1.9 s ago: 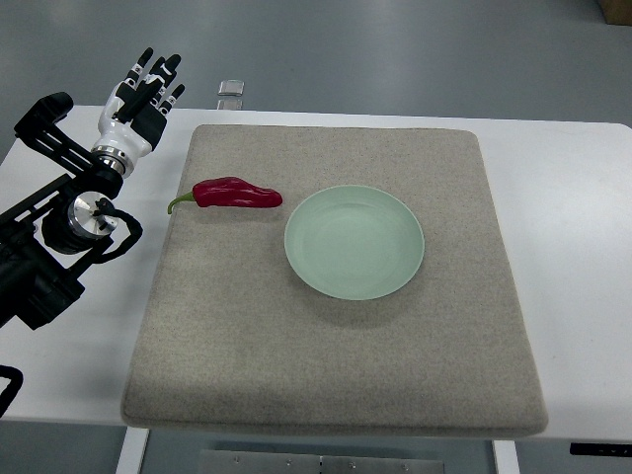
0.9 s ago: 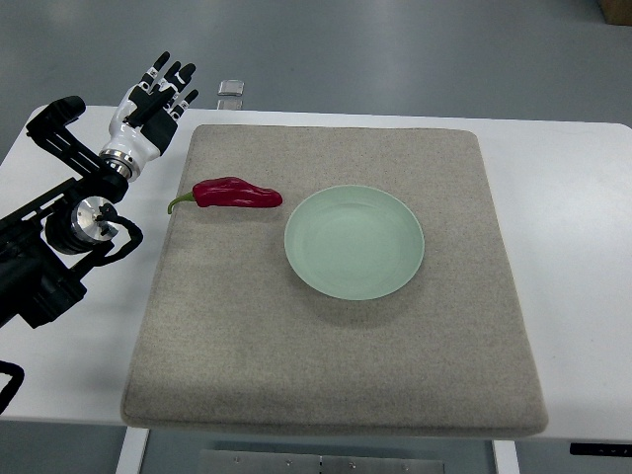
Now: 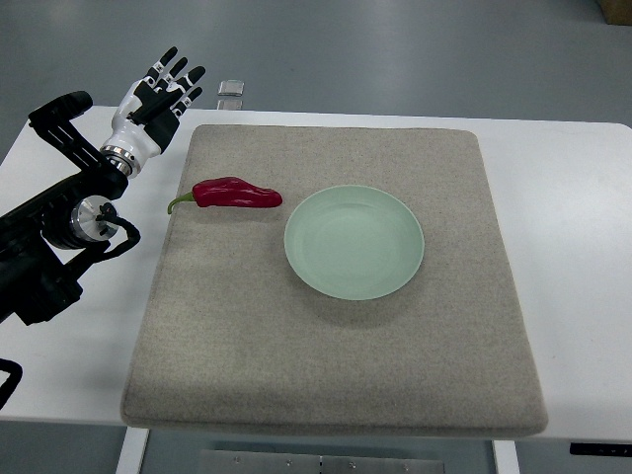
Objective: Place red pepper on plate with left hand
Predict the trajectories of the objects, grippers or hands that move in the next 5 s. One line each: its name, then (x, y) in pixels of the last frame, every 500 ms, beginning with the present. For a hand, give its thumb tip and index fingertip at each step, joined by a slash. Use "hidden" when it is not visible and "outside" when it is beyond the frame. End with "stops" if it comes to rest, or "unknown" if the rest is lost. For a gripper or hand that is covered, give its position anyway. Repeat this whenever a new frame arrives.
black and white robot hand: (202, 69)/(175, 48) (228, 91)/(200, 49) (252, 132)/(237, 60) (244, 169)/(249, 98) (238, 199)/(260, 132) (237, 201)/(261, 152) (238, 207)/(261, 169) (234, 209)/(259, 172) (235, 206)/(257, 175) (238, 203)/(254, 180) (241, 200)/(252, 184)

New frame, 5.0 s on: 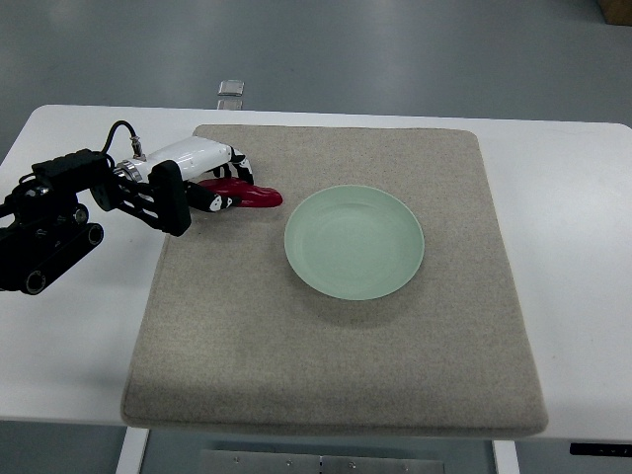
red pepper: (232, 194) (244, 188) (285, 180) (352, 203) (373, 229) (365, 232) (366, 227) (375, 229) stops
black and white robot hand: (241, 200)/(252, 184) (251, 195)/(263, 180) (291, 188)/(304, 170) (357, 212)/(373, 195) (378, 239)/(397, 224) (370, 242)/(388, 228) (369, 235)/(399, 209) (348, 201)/(374, 127) (308, 142)/(308, 51) (200, 57)/(162, 8) (141, 40)/(102, 21)

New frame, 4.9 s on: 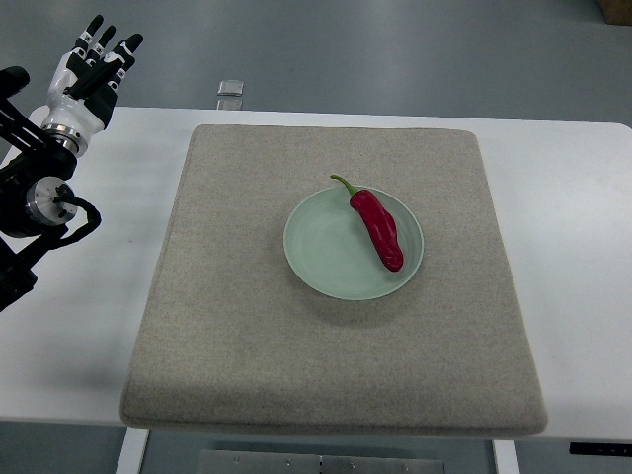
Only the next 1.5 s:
black and white robot hand: (140, 37)/(101, 17) (145, 54)/(109, 38) (150, 71)/(117, 59) (153, 82)/(121, 72)

